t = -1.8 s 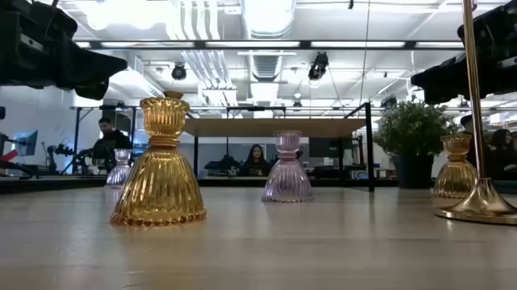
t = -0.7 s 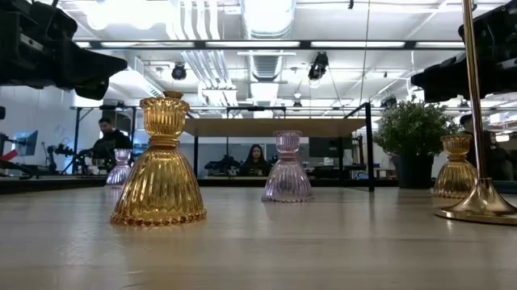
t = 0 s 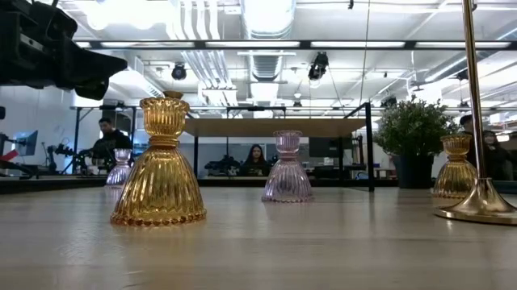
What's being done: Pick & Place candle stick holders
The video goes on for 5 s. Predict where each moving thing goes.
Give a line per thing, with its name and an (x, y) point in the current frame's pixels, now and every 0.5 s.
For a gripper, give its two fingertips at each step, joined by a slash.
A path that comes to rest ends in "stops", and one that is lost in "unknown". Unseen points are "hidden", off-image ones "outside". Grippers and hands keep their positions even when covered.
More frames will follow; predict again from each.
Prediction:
robot's left gripper: (125, 74)/(124, 73) (129, 73)/(129, 72) outside outside outside (156, 2)/(158, 1) (150, 57)/(160, 57) (145, 97)/(156, 97) (144, 104)/(155, 104) (138, 104)/(147, 106) (122, 102)/(120, 102)
robot's right gripper: outside outside outside outside outside outside (378, 6)/(378, 6) (391, 8)/(391, 8) (390, 19)/(390, 19) stops

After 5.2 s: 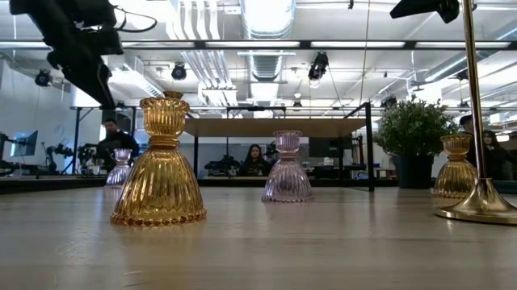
robot's left gripper: (114, 106)/(109, 106) (113, 119)/(107, 123) (121, 133)/(121, 139) (124, 140)/(124, 148) (123, 144)/(124, 152) (130, 130)/(132, 138) (126, 141)/(127, 150) (124, 153)/(124, 161) (115, 163)/(116, 169) stops

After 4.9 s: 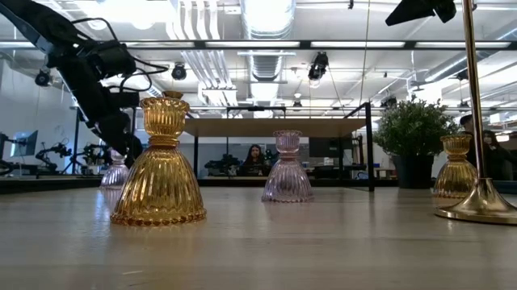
purple ribbed glass candle holder: (117, 169) (117, 169) (115, 167) (115, 163) (123, 141) (139, 98) (156, 55) (198, 76) (216, 89) (216, 103) (214, 108)
robot's left gripper: (117, 165)/(118, 167) (117, 166)/(118, 167) (118, 149)/(119, 150) (113, 142)/(114, 142) (118, 128)/(119, 128) (112, 103)/(112, 102) (152, 34)/(153, 33) (207, 53)/(207, 52) (215, 72)/(215, 72) (216, 87)/(216, 88) (212, 96)/(212, 96)

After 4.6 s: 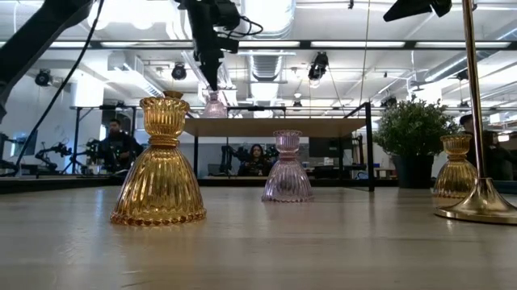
robot's left gripper: (214, 88)/(214, 89) (210, 99)/(211, 99) (211, 99)/(211, 99) (211, 99)/(211, 99) (211, 99)/(212, 99) (206, 99)/(208, 99) (208, 92)/(211, 91) (209, 63)/(214, 59) outside outside outside
robot's right gripper: (384, 20)/(384, 20) (384, 20)/(384, 20) (384, 20)/(384, 20) (384, 20)/(384, 20) (384, 20)/(384, 20) (386, 18)/(386, 18) (387, 17)/(387, 17) (387, 17)/(387, 17) (385, 15)/(385, 15) (380, 3)/(380, 3) (380, 3)/(380, 3)

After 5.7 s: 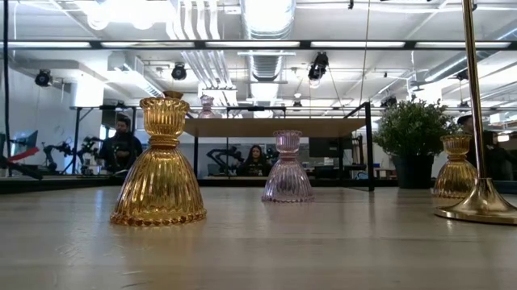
robot's right gripper: outside outside outside outside outside (408, 28)/(408, 28) (410, 43)/(410, 43) (417, 33)/(417, 33) stops

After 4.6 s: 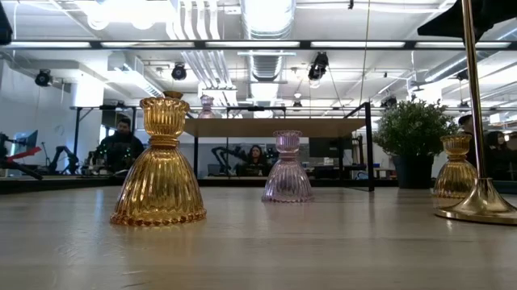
amber ribbed glass candle holder: hidden hidden hidden (2, 166) (17, 166) (33, 166) (44, 165) (49, 163) (55, 161) (72, 151) (140, 52)
robot's left gripper: outside outside outside outside (18, 155)/(16, 147) (28, 160)/(27, 147) (42, 154)/(43, 137) (57, 156)/(61, 143) (66, 149)/(69, 141) (79, 138)/(82, 130) (145, 31)/(152, 18)

